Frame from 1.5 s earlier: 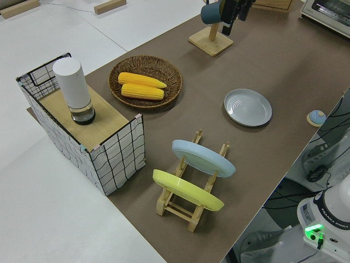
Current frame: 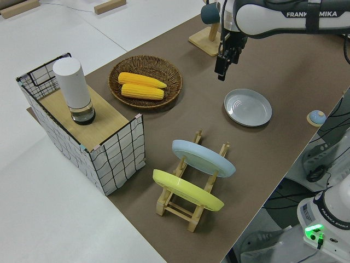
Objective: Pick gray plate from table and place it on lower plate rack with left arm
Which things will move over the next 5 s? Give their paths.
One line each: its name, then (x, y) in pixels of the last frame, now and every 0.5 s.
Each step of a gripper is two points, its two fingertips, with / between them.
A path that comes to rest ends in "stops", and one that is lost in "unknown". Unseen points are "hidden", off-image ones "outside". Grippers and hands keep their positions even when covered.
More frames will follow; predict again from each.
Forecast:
gray plate: (248, 107) (248, 107) (248, 107) (248, 107) (247, 105) (246, 102) (244, 98) (242, 92) (234, 96) (227, 100) (220, 103)
robot's left gripper: (233, 65)/(221, 81) (233, 89)/(223, 105) (236, 102)/(227, 118) (237, 115)/(233, 122) (235, 117)/(235, 117) (236, 116)/(235, 116) (236, 105)/(236, 106) (235, 98)/(234, 98) (225, 90)/(225, 91) (218, 90)/(217, 91) (214, 92)/(213, 92)

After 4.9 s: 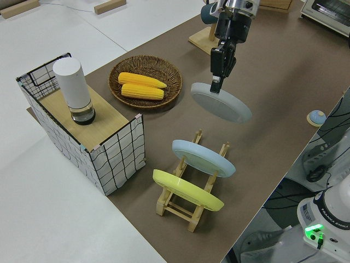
gray plate: (221, 102) (218, 105) (217, 110) (217, 116) (216, 124) (215, 128) (215, 132) stops
robot's left gripper: (214, 92)/(213, 92) (213, 91)/(212, 90) (216, 97)/(216, 97) (218, 105)/(218, 104) (218, 113)/(218, 113) (218, 116)/(218, 115) (218, 118)/(218, 117) (219, 116)/(220, 110) (224, 92)/(215, 89) (235, 62)/(222, 69) (243, 38)/(228, 50)

